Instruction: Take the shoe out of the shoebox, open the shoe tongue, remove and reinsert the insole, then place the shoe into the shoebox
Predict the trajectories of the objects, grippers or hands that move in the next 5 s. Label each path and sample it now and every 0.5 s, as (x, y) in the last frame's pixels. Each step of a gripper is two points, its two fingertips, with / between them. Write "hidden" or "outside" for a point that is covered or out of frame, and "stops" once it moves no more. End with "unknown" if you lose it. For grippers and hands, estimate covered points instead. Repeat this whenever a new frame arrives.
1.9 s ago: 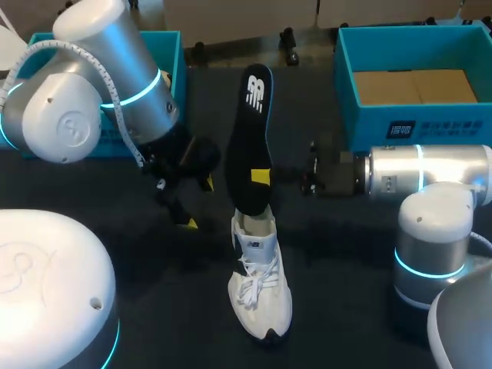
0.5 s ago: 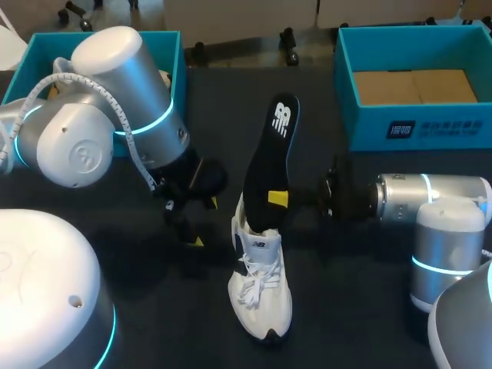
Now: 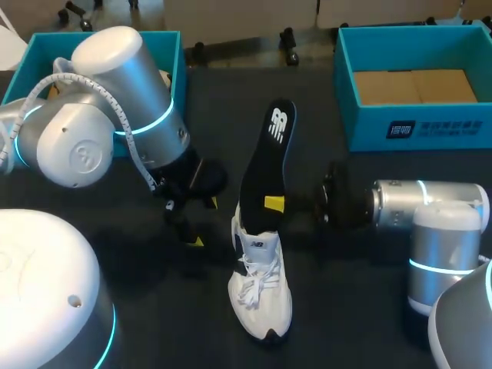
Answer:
black insole: (267, 172) (266, 176) (263, 165) (258, 155) (254, 151) (255, 141) (250, 150) (251, 153) (253, 157) (254, 161) (255, 165)
robot's right gripper: (265, 202)/(265, 201) (264, 208)/(264, 207) (262, 194)/(262, 193) (260, 187)/(260, 186) (256, 182)/(256, 181) (256, 172)/(256, 171) (250, 179)/(250, 179) (251, 181)/(251, 181) (252, 185)/(253, 185) (254, 189)/(254, 189) (255, 193)/(255, 193)

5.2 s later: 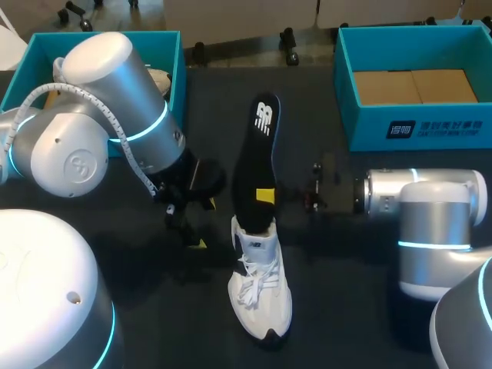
black insole: (256, 167) (258, 170) (255, 177) (254, 186) (253, 196) (252, 194) stops
robot's right gripper: (257, 195)/(257, 194) (258, 196)/(259, 196) (256, 205)/(256, 205) (255, 215)/(255, 215) (254, 225)/(254, 225) (253, 223)/(254, 222) (251, 220)/(252, 217) (249, 213)/(249, 209) (248, 200)/(249, 196) (247, 196)/(248, 193) (246, 194)/(246, 194)

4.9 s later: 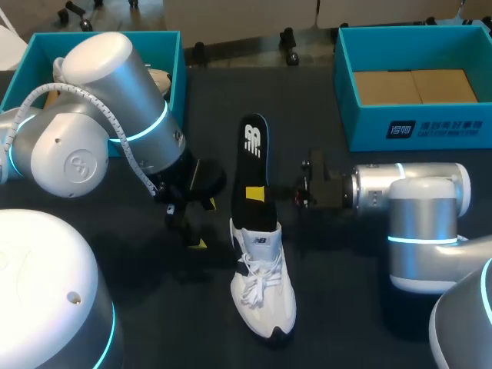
black insole: (254, 188) (253, 197) (253, 209) (252, 218) (253, 217) (254, 217) (255, 217) (256, 227) (255, 235) stops
robot's right gripper: (246, 193)/(246, 193) (246, 203)/(246, 203) (246, 215)/(246, 215) (246, 226)/(246, 226) (245, 222)/(245, 221) (245, 211)/(245, 208) (245, 203)/(245, 202) (246, 214)/(246, 214) (245, 227)/(245, 227) (242, 218)/(243, 216) (243, 206)/(243, 206)

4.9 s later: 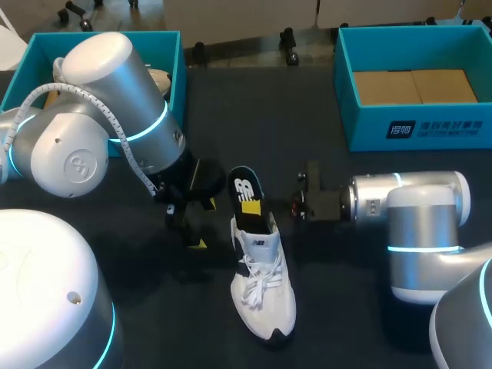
black insole: (255, 237) (257, 247) (258, 251) (259, 252) (260, 256) (260, 263) (260, 263) (261, 263) (262, 272) stops
robot's right gripper: (242, 207)/(242, 207) (245, 214)/(246, 214) (244, 227)/(244, 227) (244, 217)/(247, 215) (249, 214)/(249, 214) (247, 227)/(247, 227) (245, 219)/(248, 216) (245, 209)/(245, 209) (246, 224)/(246, 223) (243, 211)/(248, 208) (247, 208)/(247, 208)

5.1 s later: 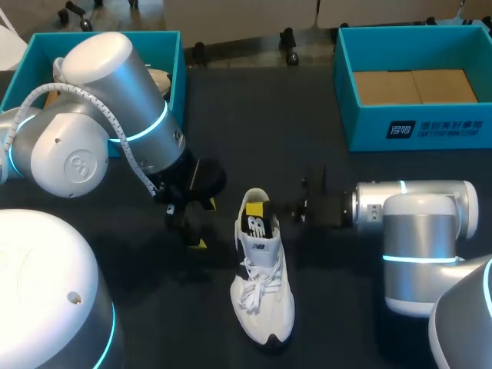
robot's left gripper: (210, 211)/(202, 245) (210, 211)/(202, 245) (210, 211)/(202, 245) (210, 211)/(202, 245) (210, 211)/(202, 245) (210, 211)/(202, 245) (210, 210)/(203, 245) (193, 181)/(174, 212) (164, 156)/(134, 183) (155, 143)/(123, 169) (145, 120)/(115, 145)
robot's right gripper: (247, 210)/(247, 210) (246, 212)/(248, 211) (249, 196)/(263, 191) (264, 180)/(277, 183) (285, 167)/(301, 179) (295, 166)/(306, 172) (299, 167)/(299, 167) (288, 171)/(288, 171) (254, 171)/(254, 171) (250, 170)/(250, 170) (246, 191)/(246, 191)

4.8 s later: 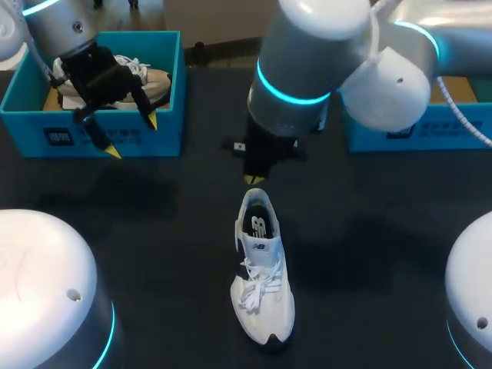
robot's left gripper: (151, 129)/(120, 155) (144, 113)/(113, 136) stops
robot's right gripper: (250, 181)/(250, 181) (246, 203)/(246, 203) (254, 211)/(254, 211) (266, 216)/(266, 216) (261, 222)/(261, 222) (268, 221)/(268, 221) (268, 226)/(268, 226) (264, 226)/(264, 226) (270, 226)/(270, 226) (265, 231)/(265, 231) (259, 224)/(259, 224)

